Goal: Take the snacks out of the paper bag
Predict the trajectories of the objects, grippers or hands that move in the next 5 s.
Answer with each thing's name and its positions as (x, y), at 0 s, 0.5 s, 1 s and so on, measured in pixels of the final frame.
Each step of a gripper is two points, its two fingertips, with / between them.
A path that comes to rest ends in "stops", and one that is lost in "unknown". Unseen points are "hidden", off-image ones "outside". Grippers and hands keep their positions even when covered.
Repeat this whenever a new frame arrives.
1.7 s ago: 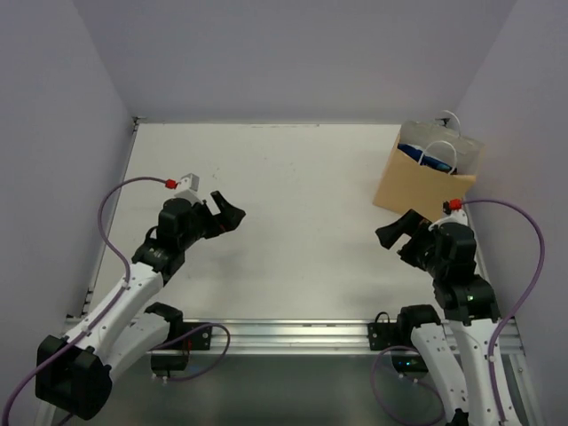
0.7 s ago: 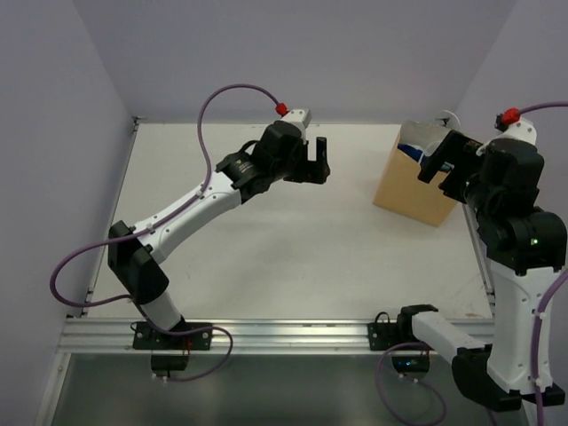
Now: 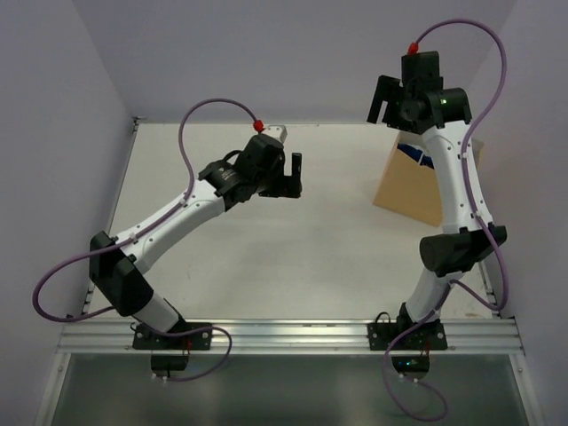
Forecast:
brown paper bag: (428, 173) (428, 173) (428, 173) (382, 191) (334, 210) (317, 220) stops
blue snack bag: (424, 162) (424, 162) (424, 162) (378, 182) (332, 204) hidden hidden (312, 219) (312, 219) (312, 219) (312, 206)
robot's left gripper: (268, 186)/(300, 188) (243, 185)/(274, 183) (224, 177)/(256, 170) (216, 176)/(246, 168) (213, 164)/(245, 157) (221, 168)/(251, 164) (231, 175)/(259, 173) (271, 178)/(298, 188) (284, 181)/(308, 188) (286, 165)/(310, 171) (285, 165)/(309, 171)
robot's right gripper: (374, 118)/(404, 126) (383, 133)/(409, 138) (389, 142)/(389, 142) (352, 154)/(352, 154) (307, 193)/(307, 193) (285, 222)/(309, 215) (296, 179)/(333, 176) (356, 169)/(392, 176) (351, 183)/(364, 184) (335, 204)/(350, 205) (333, 206)/(333, 206)

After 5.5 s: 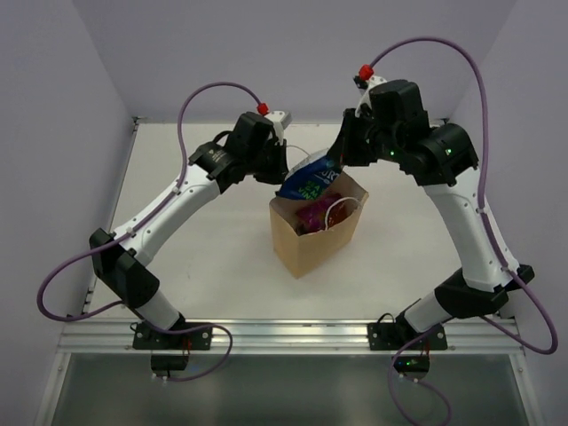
brown paper bag: (317, 221) (310, 222) (304, 223) (300, 224) (299, 225) (299, 225) (296, 224) (297, 239) (289, 242) (281, 241) (280, 242)
blue snack bag: (311, 178) (352, 145) (379, 167) (400, 200) stops
red Doritos bag: (331, 221) (325, 223) (319, 223) (315, 224) (314, 224) (314, 225) (311, 214) (308, 208) (319, 174) (359, 162) (417, 208)
magenta snack pouch: (318, 213) (308, 214) (301, 215) (294, 217) (294, 217) (294, 218) (290, 217) (297, 235) (296, 240) (292, 240) (287, 243)
robot's left gripper: (289, 178)/(290, 178) (279, 182)/(279, 182) (270, 190)/(270, 190) (268, 194)/(268, 194) (269, 195)/(269, 195) (269, 195)/(269, 195) (269, 195)/(269, 195) (272, 197)/(272, 197) (275, 193)/(275, 193) (269, 193)/(269, 193) (263, 186)/(263, 186)
robot's right gripper: (329, 154)/(329, 154) (367, 127)/(367, 127) (418, 173)/(418, 173) (403, 185)/(428, 195) (328, 146)/(351, 147) (312, 206)/(327, 205) (314, 199)/(314, 199) (314, 153)/(314, 153) (309, 137)/(309, 137) (409, 96)/(409, 96) (423, 182)/(423, 182)

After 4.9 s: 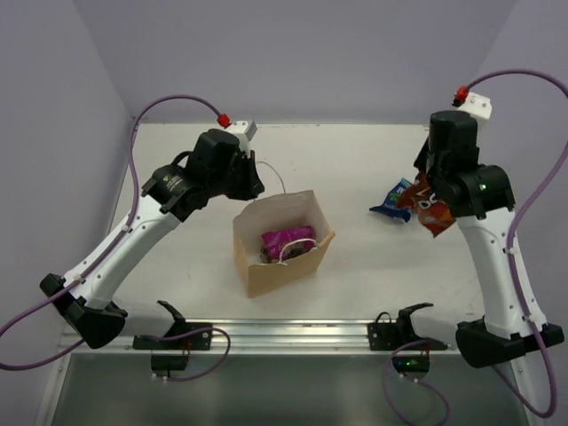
brown paper bag: (281, 243) (278, 238) (258, 230) (260, 228) (251, 229) (252, 228) (274, 222) (284, 220) stops
red Doritos bag: (428, 204) (390, 219) (371, 212) stops
magenta snack pouch: (288, 243) (284, 242) (259, 233) (263, 229) (261, 226) (263, 225) (277, 217) stops
robot's left gripper: (263, 188)/(263, 188) (264, 183)/(264, 183) (263, 180)/(263, 180) (262, 187)/(264, 187) (246, 196)/(262, 197) (244, 204)/(244, 204) (250, 215)/(250, 215) (259, 192)/(284, 193) (245, 184)/(273, 186) (242, 194)/(242, 194) (240, 202)/(240, 202)
robot's right gripper: (430, 152)/(430, 152) (406, 201)/(406, 201) (385, 167)/(414, 174) (307, 185)/(337, 187) (279, 215)/(310, 217) (289, 218)/(289, 218) (307, 190)/(307, 190) (303, 161)/(338, 159) (284, 163)/(321, 160) (273, 180)/(273, 180) (276, 211)/(276, 211)

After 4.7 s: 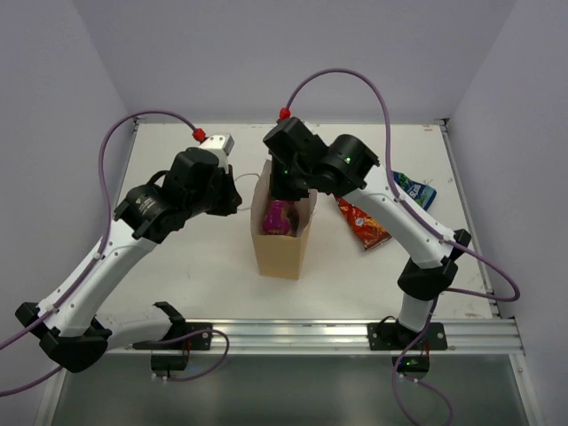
robot's right gripper: (270, 195)/(270, 195) (279, 222)/(279, 222) (280, 218)/(280, 218) (284, 214)/(284, 214) (287, 213)/(287, 213) (291, 229)/(291, 229) (283, 239)/(283, 239) (285, 240)/(285, 240) (280, 239)/(292, 237) (283, 238)/(298, 235) (286, 236)/(302, 232)

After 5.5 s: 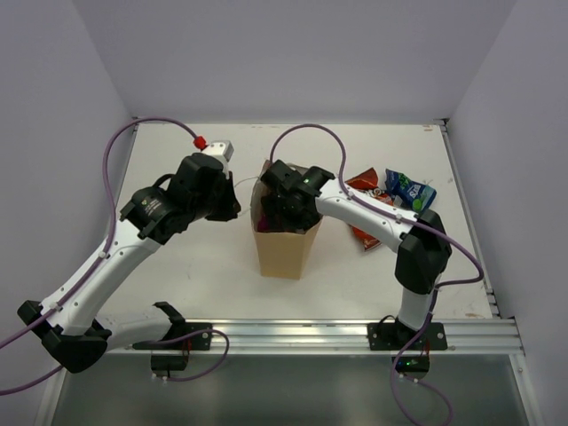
magenta snack pouch: (277, 217) (277, 217) (279, 218) hidden hidden (280, 217) (281, 219) (281, 201) (296, 161) (367, 197) (391, 217)
robot's left gripper: (239, 207)/(239, 207) (239, 210)/(240, 210) (240, 210)/(240, 210) (242, 212)/(243, 212) (244, 212)/(244, 212) (244, 213)/(244, 213) (244, 213)/(244, 213) (243, 222)/(243, 222) (242, 220)/(242, 220) (245, 212)/(245, 212) (247, 213)/(247, 213)
robot's right gripper: (277, 236)/(302, 229) (275, 240)/(301, 232) (272, 232)/(299, 224) (268, 237)/(294, 229) (273, 236)/(290, 231) (275, 235)/(288, 231) (283, 234)/(283, 234) (279, 203)/(279, 203) (300, 159)/(300, 159) (413, 170)/(413, 170) (380, 221)/(381, 221)

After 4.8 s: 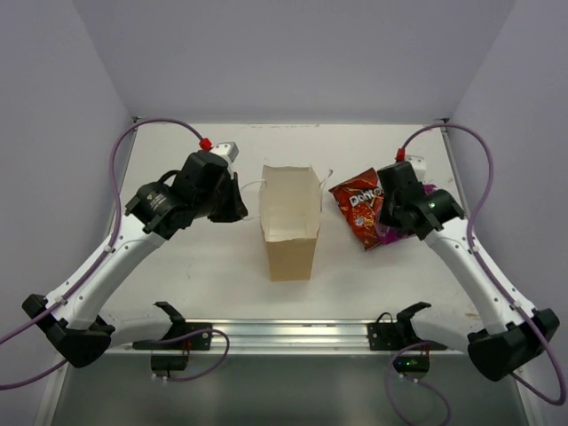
red Doritos bag: (368, 209) (374, 202) stops
magenta snack pouch: (404, 216) (378, 218) (361, 242) (358, 249) stops
robot's right gripper: (390, 215)/(390, 215) (359, 206)/(383, 212) (301, 138)/(333, 142) (282, 200)/(299, 197) (286, 219)/(303, 217) (283, 227)/(301, 223) (287, 241)/(303, 238) (287, 244)/(308, 239) (286, 242)/(312, 236) (285, 242)/(310, 236) (286, 248)/(311, 241)

